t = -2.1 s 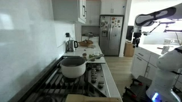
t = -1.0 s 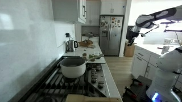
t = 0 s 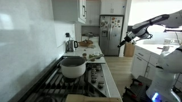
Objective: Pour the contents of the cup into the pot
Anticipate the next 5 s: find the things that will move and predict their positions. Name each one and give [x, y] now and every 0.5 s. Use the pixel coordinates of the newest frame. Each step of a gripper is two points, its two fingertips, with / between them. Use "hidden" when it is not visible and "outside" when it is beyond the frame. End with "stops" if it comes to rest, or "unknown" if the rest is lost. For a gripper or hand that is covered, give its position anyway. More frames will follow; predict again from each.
gripper: [119, 47]/[118, 47] [117, 45]/[115, 47] [112, 47]/[111, 50] [111, 49]/[111, 52] [111, 49]/[111, 52] [109, 48]/[110, 51] [104, 50]/[107, 52] [101, 51]/[104, 53] [101, 51]/[104, 53] [100, 51]/[103, 53] [97, 50]/[101, 53]

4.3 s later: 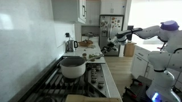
gripper: [101, 51]/[104, 53] [99, 50]/[102, 52] [96, 51]/[100, 53] [95, 51]/[99, 53] [95, 52]/[98, 53] [95, 52]/[98, 54] [95, 53]/[98, 54] [95, 53]/[97, 54] [95, 53]/[97, 54] [95, 52]/[97, 53] [94, 49]/[96, 50]

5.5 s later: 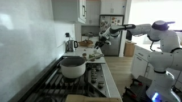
clear plastic cup: [95, 50] [96, 48] [98, 48] [99, 49] [100, 50] [100, 49] [100, 48] [97, 49] [95, 49] [93, 49] [92, 49]
gripper: [94, 48]/[96, 49] [94, 46]/[97, 47] [96, 46]/[100, 46] [97, 48]/[101, 49] [97, 49]/[101, 50] [97, 48]/[101, 49] [97, 46]/[101, 47] [94, 48]/[98, 49] [91, 48]/[95, 50] [90, 48]/[94, 50] [89, 49]/[93, 50]

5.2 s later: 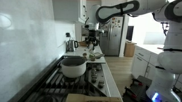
clear plastic cup: [92, 50] [89, 49] [86, 52] [84, 52] [82, 52] [79, 53] [78, 53] [78, 53] [78, 54] [77, 55] [78, 56]
gripper: [88, 49]/[93, 50] [86, 48]/[91, 50] [83, 51]/[88, 52] [81, 51]/[86, 53] [80, 51]/[84, 53] [77, 52]/[82, 55] [76, 51]/[80, 54] [76, 52]/[81, 54] [76, 52]/[80, 55] [75, 53]/[80, 56] [76, 54]/[81, 57]

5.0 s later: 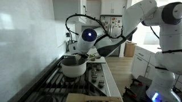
clear plastic cup: [78, 56] [78, 56] [77, 56] [76, 54] [76, 53] [76, 52] hidden hidden hidden hidden hidden
gripper: [76, 54]/[81, 57] [76, 54]/[81, 57] [75, 52]/[79, 56] [74, 50]/[79, 53] [74, 50]/[79, 53] [74, 48]/[78, 52] [76, 45]/[79, 49] [76, 43]/[80, 48] [76, 44]/[80, 48] [77, 39]/[80, 44] [76, 39]/[79, 43]

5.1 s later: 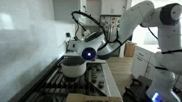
clear plastic cup: hidden hidden hidden [74, 47] [75, 45] [76, 44] [77, 43] [78, 39] [83, 35] [88, 34] [93, 33]
gripper: [76, 40]/[79, 45] [73, 43]/[77, 48] [73, 42]/[76, 47] [74, 42]/[76, 48] [75, 42]/[77, 47] [76, 40]/[78, 44] [76, 39]/[77, 42] [77, 36]/[78, 38] [82, 32]/[83, 34] [88, 31]/[89, 32] [93, 32]/[94, 32]

